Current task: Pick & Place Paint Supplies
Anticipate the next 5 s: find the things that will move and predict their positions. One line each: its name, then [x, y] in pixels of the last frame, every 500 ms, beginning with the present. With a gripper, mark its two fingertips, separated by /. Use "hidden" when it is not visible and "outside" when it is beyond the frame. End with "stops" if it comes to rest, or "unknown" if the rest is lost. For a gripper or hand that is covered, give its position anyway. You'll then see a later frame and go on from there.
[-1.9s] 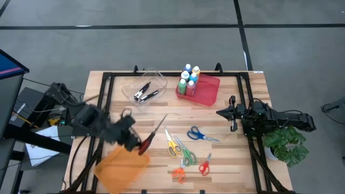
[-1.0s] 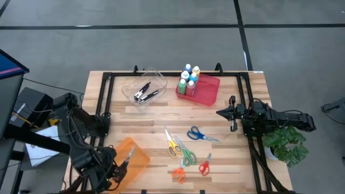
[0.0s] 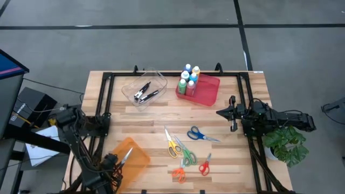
robot's left gripper: [107, 170]/[107, 170] [109, 171]/[109, 171] [106, 171]/[109, 174] [108, 167]/[115, 171] [154, 132]/[155, 136] [169, 139]/[168, 145] [174, 144]/[172, 150] [170, 148]/[167, 153] [172, 145]/[169, 151] [171, 151]/[168, 156] [171, 150]/[170, 152]

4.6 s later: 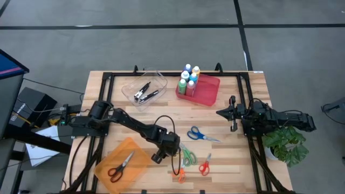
yellow scissors: [172, 144] [171, 144] [169, 122] [167, 100] [156, 94] [143, 92] [137, 113] [133, 140] [128, 167] [129, 169] [131, 168]
robot's left gripper: [171, 152]/[168, 157] [171, 150]/[171, 151] [172, 148]/[172, 149] [177, 110]/[177, 110] [125, 77]/[124, 78] [135, 83]/[134, 84] [139, 122]/[140, 122] [136, 156]/[137, 156] [138, 165]/[139, 165] [139, 165]/[140, 165] [142, 163]/[143, 164]

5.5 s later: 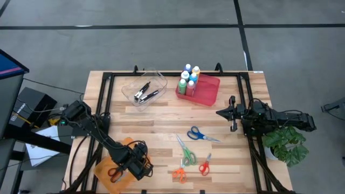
green scissors: [187, 153] [187, 153] [187, 153] [187, 153] [187, 153] [187, 153] [187, 153] [184, 147] [183, 143] [183, 141] [186, 140]
robot's left gripper: [142, 163]/[143, 164] [140, 163]/[144, 166] [158, 141]/[160, 144] [184, 130]/[185, 134] [197, 138]/[197, 143] [190, 155]/[189, 160] [189, 158]/[187, 163] [185, 158]/[183, 163] [181, 151]/[180, 156] [180, 152]/[180, 153] [185, 152]/[185, 152]

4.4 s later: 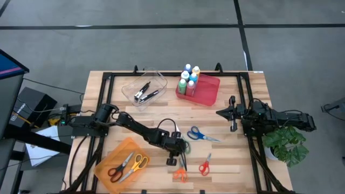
green scissors: [183, 142] [186, 140] [195, 143] [196, 143] [196, 143] [190, 139] [189, 137] [188, 136] [187, 136] [183, 138] [180, 139]
robot's left gripper: [180, 152]/[180, 153] [183, 153]/[183, 153] [186, 139]/[186, 139] [192, 145]/[192, 145] [198, 157]/[198, 157] [192, 153]/[192, 153] [176, 147]/[176, 147] [185, 132]/[187, 135] [182, 139]/[185, 144] [176, 140]/[178, 143] [168, 142]/[168, 143]

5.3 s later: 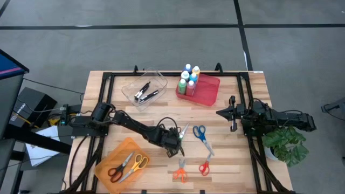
green scissors: [178, 140] [176, 142] [175, 144] [165, 132] [145, 117] [141, 119] [136, 133] [122, 146] [114, 155] [118, 160] [120, 164]
robot's left gripper: [166, 144]/[166, 144] [161, 139]/[161, 139] [164, 146]/[164, 146] [165, 137]/[166, 137] [140, 123]/[140, 123] [139, 125]/[139, 125] [125, 135]/[126, 135] [113, 152]/[114, 153] [103, 156]/[103, 157] [109, 167]/[110, 168] [108, 168]/[108, 168]

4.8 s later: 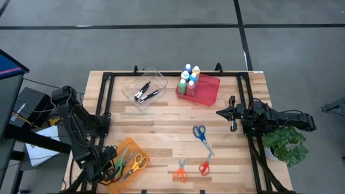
robot's left gripper: [109, 167]/[109, 167] [108, 166]/[109, 167] [109, 168]/[110, 169] [109, 168]/[110, 170] [114, 178]/[116, 184] [138, 176]/[138, 177] [164, 144]/[162, 148] [174, 147]/[176, 153] [174, 153]/[178, 158] [171, 157]/[175, 160] [174, 147]/[175, 148]

